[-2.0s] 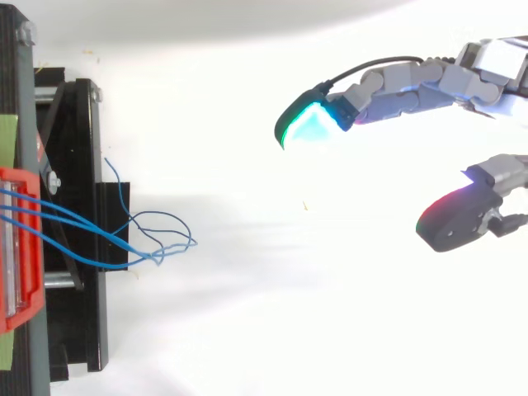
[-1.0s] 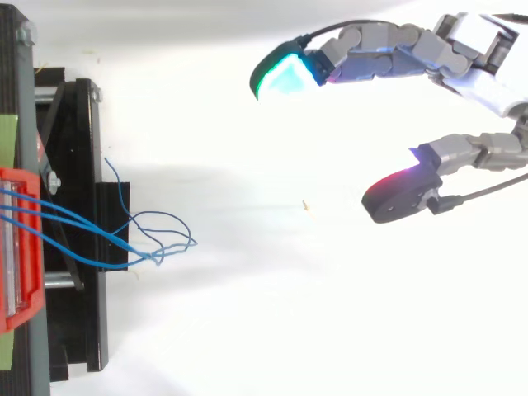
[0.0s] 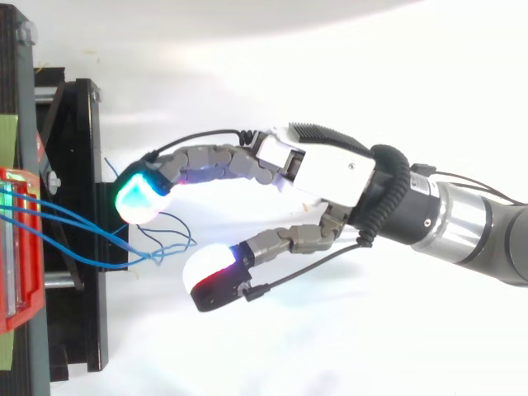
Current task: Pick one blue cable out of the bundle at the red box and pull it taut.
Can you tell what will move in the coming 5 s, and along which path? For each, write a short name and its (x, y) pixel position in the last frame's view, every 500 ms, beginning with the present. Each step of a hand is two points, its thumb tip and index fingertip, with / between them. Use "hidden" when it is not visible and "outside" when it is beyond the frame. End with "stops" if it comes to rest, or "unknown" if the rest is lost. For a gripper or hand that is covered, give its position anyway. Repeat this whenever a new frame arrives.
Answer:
blue cable: (129, 264) (129, 264) (130, 265) (135, 266) (137, 265) (136, 265) (136, 268) (135, 270) (135, 276) (135, 289) (139, 299)
blue cable: (124, 243) (124, 243) (125, 244) (130, 246) (132, 245) (131, 244) (129, 246) (128, 249) (128, 254) (125, 263) (130, 270)
blue cable: (118, 243) (118, 243) (119, 243) (124, 245) (124, 244) (123, 243) (122, 246) (121, 249) (120, 252) (120, 262) (124, 271)
robot hand: (187, 285)/(130, 220) (177, 318)/(122, 256) (169, 318)/(127, 271) (168, 318)/(139, 280) (165, 308)/(139, 277) (161, 300)/(136, 276) (160, 303)/(131, 278) (159, 305)/(126, 280) (152, 297)/(128, 288) (153, 313)/(129, 304) (173, 319)/(144, 307)

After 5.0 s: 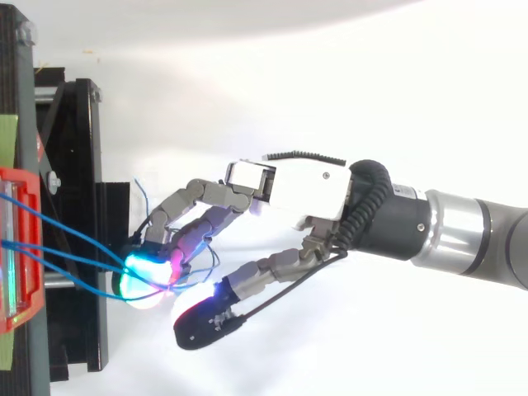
blue cable: (139, 299) (141, 303) (144, 310) (146, 313) (148, 316) (152, 315) (156, 317) (158, 329) (156, 336) (162, 322) (166, 316)
blue cable: (130, 270) (131, 276) (134, 279) (137, 281) (140, 282) (144, 285) (152, 294) (158, 312) (165, 318) (171, 300) (175, 296)
blue cable: (124, 271) (126, 277) (128, 279) (131, 282) (133, 286) (137, 288) (145, 295) (148, 310) (145, 320) (144, 317) (147, 311)
robot hand: (173, 319)/(144, 307) (173, 323)/(146, 309) (171, 324)/(151, 320) (176, 329)/(153, 322) (181, 334)/(155, 325) (186, 344)/(150, 323) (181, 343)/(151, 324) (180, 355)/(153, 338) (193, 362)/(165, 349) (194, 349)/(174, 342) (196, 345)/(176, 338)

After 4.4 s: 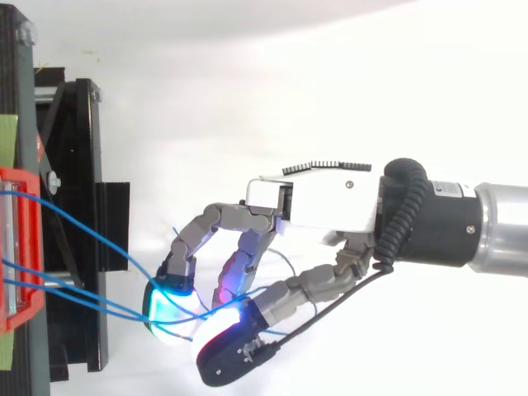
blue cable: (162, 323) (166, 317) (169, 312) (173, 307) (177, 305) (181, 302) (184, 295) (186, 290) stops
blue cable: (170, 300) (174, 297) (178, 293) (182, 290) (185, 286) (188, 280) (191, 271) (192, 263) (184, 262) (176, 261) (120, 325)
blue cable: (144, 318) (146, 312) (148, 306) (151, 299) (152, 296) (154, 292) (157, 289) (154, 290) (122, 307) (91, 324) (86, 328)
robot hand: (193, 350)/(173, 343) (196, 346)/(176, 339) (198, 342)/(178, 334) (200, 337)/(181, 329) (196, 326)/(182, 325) (198, 318)/(186, 319) (208, 318)/(195, 314) (216, 318)/(202, 309) (221, 319)/(199, 306) (226, 320)/(195, 304) (221, 318)/(194, 303)

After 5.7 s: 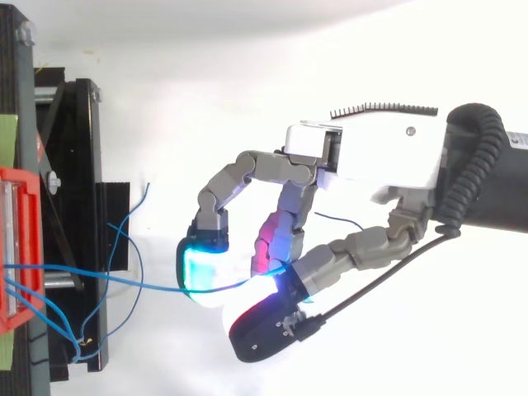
blue cable: (188, 291) (195, 295) (202, 296) (206, 295) (211, 291) (206, 286) (202, 288) stops
robot hand: (224, 324)/(208, 306) (222, 327)/(213, 312) (217, 322)/(216, 311) (220, 320)/(219, 310) (232, 316)/(230, 306) (248, 309)/(249, 300) (250, 313)/(249, 302) (248, 315)/(247, 305) (244, 308)/(246, 305) stops

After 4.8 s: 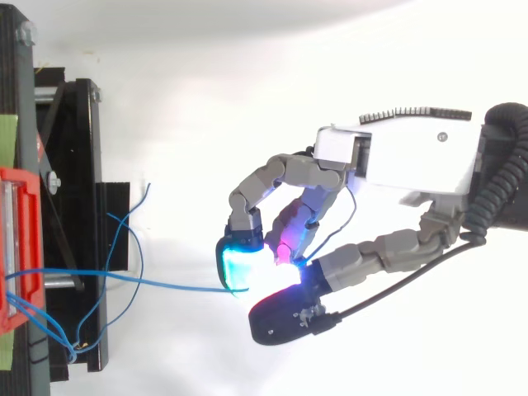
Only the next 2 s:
blue cable: (82, 351) (85, 346) (85, 345) (87, 341) (88, 337)

